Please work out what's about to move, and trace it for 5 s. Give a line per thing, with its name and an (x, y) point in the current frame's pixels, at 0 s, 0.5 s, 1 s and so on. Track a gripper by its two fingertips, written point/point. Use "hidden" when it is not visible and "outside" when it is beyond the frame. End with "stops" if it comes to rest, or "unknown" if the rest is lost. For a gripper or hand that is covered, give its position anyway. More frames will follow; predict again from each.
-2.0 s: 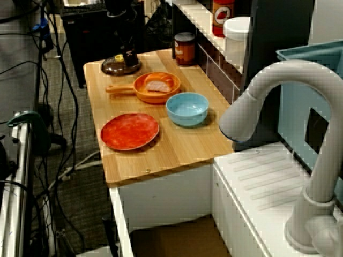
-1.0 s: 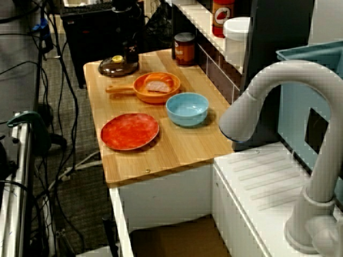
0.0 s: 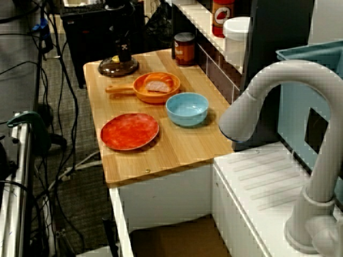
dark glass lid with yellow knob: (118, 66) (118, 66) (118, 66) (118, 66) (118, 67) (120, 55) (122, 49) (124, 52) (130, 54) (142, 65) (147, 79)
black robot gripper: (125, 60)/(119, 50) (122, 62)/(116, 51) (121, 65)/(115, 54) (120, 66)/(116, 58) (118, 65)/(116, 60) (120, 51)/(118, 47) (122, 45)/(120, 41) (123, 50)/(121, 47) (128, 52)/(126, 49) (141, 63)/(139, 60) (147, 77)/(145, 73)

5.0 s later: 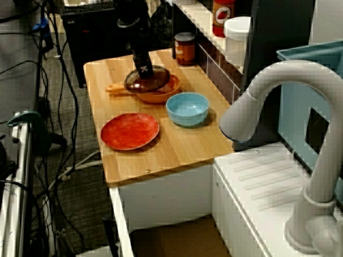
dark glass lid with yellow knob: (147, 79) (153, 77) (158, 78) stops
black robot gripper: (147, 77)/(145, 73) (153, 75)/(151, 72) (159, 77)/(156, 73) (158, 70)/(153, 62) (157, 60)/(150, 52) (153, 60)/(147, 52) (150, 59)/(144, 51) (147, 49)/(141, 42) (141, 49)/(135, 41) (142, 53)/(136, 45) (144, 57)/(138, 49)

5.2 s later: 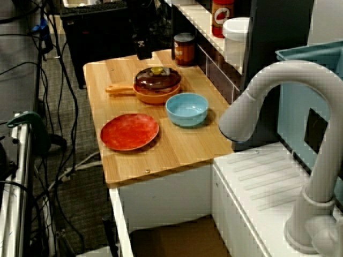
dark glass lid with yellow knob: (158, 78) (158, 78) (158, 78) (158, 78) (158, 78) (158, 78) (158, 78) (159, 75) (159, 72) stops
light blue bowl: (188, 109) (188, 109) (188, 109) (188, 109) (188, 109) (188, 109) (188, 109) (188, 109) (188, 109) (184, 107) (177, 96)
black robot gripper: (145, 58)/(138, 50) (157, 62)/(151, 53) (181, 57)/(174, 50) (186, 65)/(178, 56) (185, 75)/(178, 65) (184, 85)/(178, 73) (184, 94)/(177, 82) (185, 101)/(180, 90) (186, 108)/(182, 98) (183, 107)/(181, 99) (177, 94)/(175, 90)

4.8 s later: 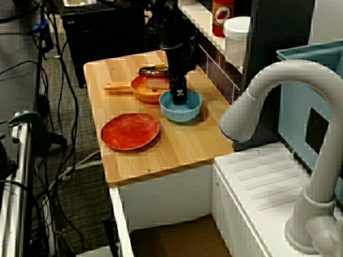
light blue bowl: (181, 105) (171, 84) (163, 76) (157, 81) (151, 85) (146, 88) (144, 89) (142, 88) (140, 86) (169, 95) (191, 101)
black robot gripper: (180, 103)/(178, 98) (171, 82)/(170, 78) (164, 73)/(162, 69) (158, 76)/(156, 72) (151, 79)/(149, 76) (146, 82)/(144, 78) (145, 82)/(143, 79) (143, 81)/(141, 78) (142, 79)/(140, 76) (168, 89)/(166, 85) (189, 96)/(186, 92)

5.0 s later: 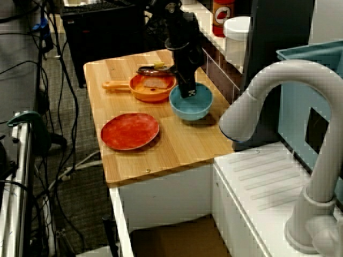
light blue bowl: (191, 101) (189, 100) (185, 107) stops
black robot gripper: (189, 96)/(186, 92) (186, 95)/(184, 91) (185, 94)/(178, 83) (178, 82)/(171, 72) (171, 69)/(164, 61) (163, 57)/(157, 49) (161, 50)/(155, 43) (158, 48)/(151, 41) (156, 46)/(150, 39) (156, 40)/(150, 34) (155, 46)/(149, 39)

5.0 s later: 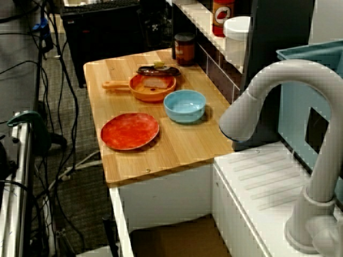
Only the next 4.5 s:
black robot gripper: (155, 46)/(149, 39) (157, 52)/(151, 45) (160, 61)/(151, 53) (162, 66)/(152, 58) (160, 68)/(153, 60) (161, 65)/(152, 57) (161, 62)/(152, 54) (159, 61)/(150, 54) (158, 59)/(150, 54) (160, 58)/(151, 54)

